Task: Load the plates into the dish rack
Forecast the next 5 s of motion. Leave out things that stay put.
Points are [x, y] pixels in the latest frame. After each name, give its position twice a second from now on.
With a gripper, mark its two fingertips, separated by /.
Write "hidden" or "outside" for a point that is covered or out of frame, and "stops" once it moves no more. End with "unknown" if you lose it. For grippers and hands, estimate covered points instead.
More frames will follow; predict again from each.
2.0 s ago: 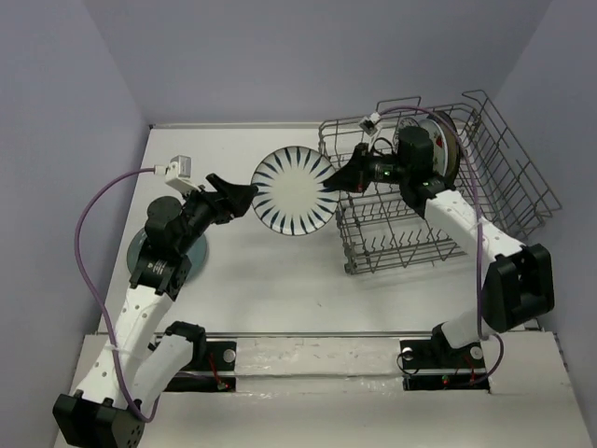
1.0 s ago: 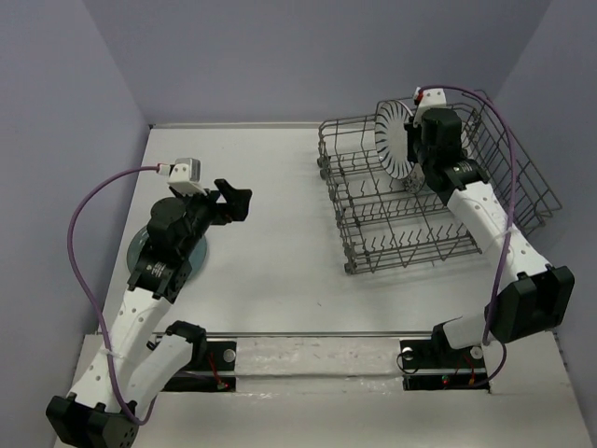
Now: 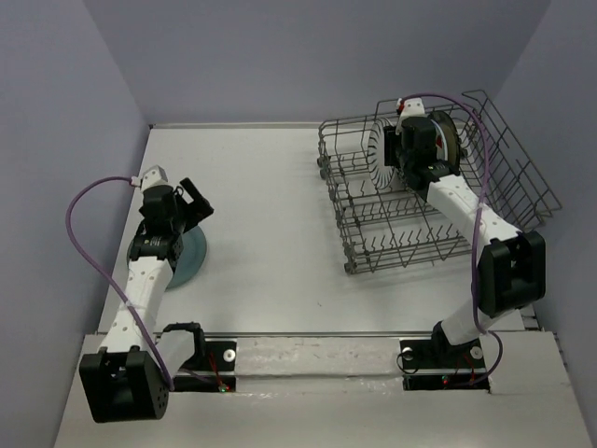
teal plate: [167, 253] [167, 253] [167, 253] [173, 247] [191, 228] [195, 225] [198, 221] [203, 216] [221, 205] [239, 194] [258, 189]
robot's left gripper: [181, 218]/[207, 202] [136, 254]/[158, 228] [135, 286]/[152, 260] [143, 275]/[156, 248] [168, 256]/[174, 238] [176, 255]/[181, 236] [181, 247]/[181, 245] [180, 235]/[180, 234] [193, 227]/[193, 225] [201, 200]/[201, 200] [215, 192]/[215, 192]
robot's right gripper: [393, 149]/[410, 147] [380, 143]/[410, 141] [371, 143]/[399, 139] [366, 147]/[393, 143] [344, 166]/[367, 161] [309, 189]/[328, 179] [305, 195]/[323, 185] [295, 208]/[313, 196] [279, 205]/[296, 196] [272, 196]/[291, 188] [287, 189]/[290, 187]

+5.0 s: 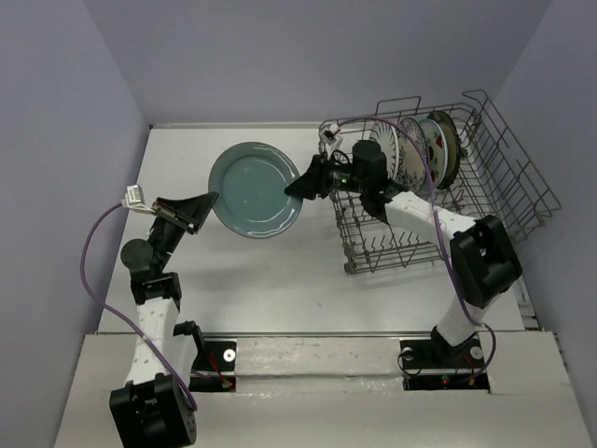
teal plate: [256, 190] [294, 172] [371, 122] [371, 137] [371, 152] [368, 155] [366, 157] [363, 159] [354, 167] stops
robot's left gripper: [214, 192]/[214, 191] [236, 188]/[240, 183] [241, 185]/[264, 186] [228, 192]/[257, 195] [223, 192]/[253, 193] [219, 192]/[250, 192] [216, 190]/[247, 191] [216, 190]/[247, 191] [217, 189]/[248, 191] [220, 184]/[250, 187] [216, 181]/[247, 185]
robot's right gripper: [286, 188]/[291, 186] [326, 167]/[327, 167] [395, 126]/[397, 126] [403, 147]/[405, 147] [387, 151]/[388, 150] [379, 155]/[382, 154] [372, 155]/[380, 152] [369, 152]/[384, 148] [377, 136]/[415, 131] [397, 158]/[432, 153] [363, 162]/[397, 154]

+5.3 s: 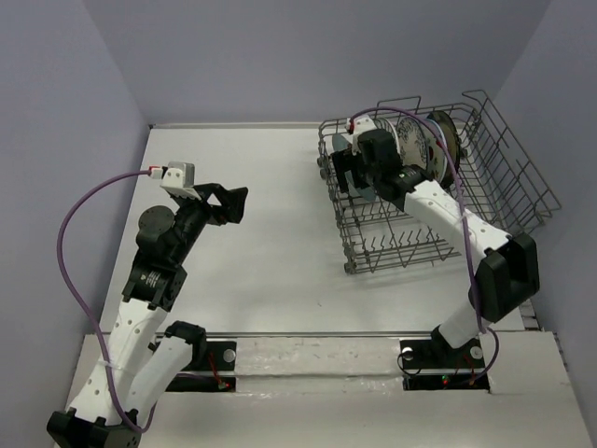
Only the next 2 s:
teal plate: [354, 167] [361, 161] [367, 158] stops
robot's right gripper: [344, 176]/[375, 164] [360, 154]/[363, 153] [375, 149]/[378, 149] [357, 146]/[389, 143] [378, 155]/[413, 150]

